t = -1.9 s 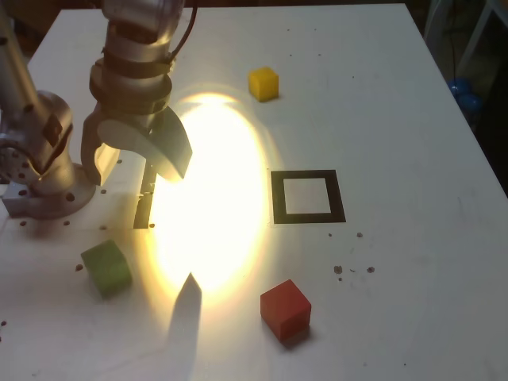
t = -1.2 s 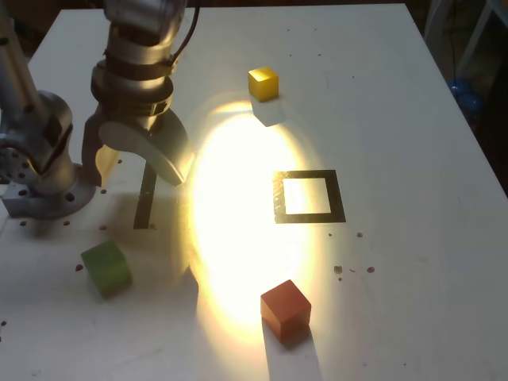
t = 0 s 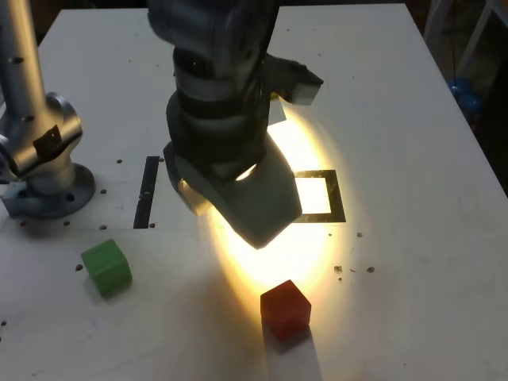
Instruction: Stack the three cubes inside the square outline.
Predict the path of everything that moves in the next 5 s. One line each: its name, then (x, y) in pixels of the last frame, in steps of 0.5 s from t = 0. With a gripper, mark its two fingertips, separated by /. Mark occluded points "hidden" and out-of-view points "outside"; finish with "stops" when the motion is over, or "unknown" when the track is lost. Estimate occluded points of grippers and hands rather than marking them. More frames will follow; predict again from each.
red cube: (286, 310) (286, 310) hidden hidden hidden hidden (280, 200) (290, 170) (299, 185) (305, 193) (305, 193)
gripper: (280, 254)/(217, 203) (290, 317)/(235, 252) (299, 348)/(249, 284) (292, 337)/(257, 292) (282, 329)/(264, 305) (275, 310)/(256, 287) (292, 213)/(268, 202) (298, 185)/(275, 178) (318, 202)/(283, 191) (347, 208)/(281, 188) (311, 145)/(246, 132)

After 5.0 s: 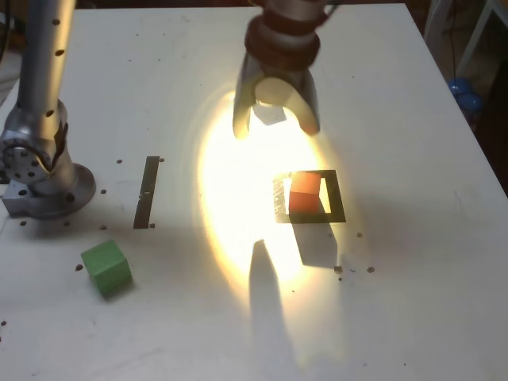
yellow cube: hidden (264, 84) (262, 84) (261, 83) (260, 80) (259, 77) (272, 85) (286, 120) (296, 149) (305, 167) (310, 173)
gripper: (311, 145)/(246, 132) (279, 92)/(223, 86) (284, 91)/(236, 85) (259, 96)/(239, 93) (254, 95)/(239, 93) (256, 92)/(240, 89) (279, 98)/(260, 93) (293, 137)/(272, 130) (305, 166)/(284, 158) (310, 181)/(289, 173) (353, 196)/(286, 169)

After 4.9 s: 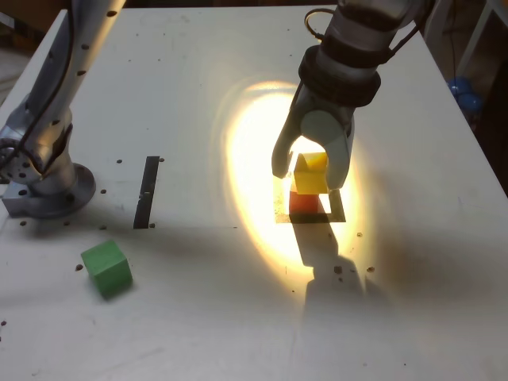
gripper: (354, 196)/(286, 169) (345, 191)/(277, 164) (285, 158)/(217, 129) (205, 180)/(142, 136) (165, 217)/(114, 165) (145, 245)/(99, 190) (128, 279)/(88, 219) (128, 306)/(94, 251) (109, 274)/(98, 259) (112, 271)/(101, 255) (166, 223)/(151, 208)

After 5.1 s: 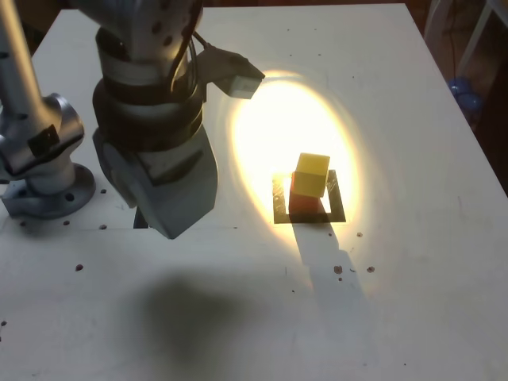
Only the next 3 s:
green cube: hidden hidden hidden (308, 142) (313, 147) (318, 152) (322, 156)
gripper: (177, 220)/(160, 205) (251, 183)/(231, 171) (299, 160)/(279, 151) (352, 168)/(291, 142) (361, 173)/(290, 142) (330, 145)/(258, 115) (227, 130)/(155, 104)

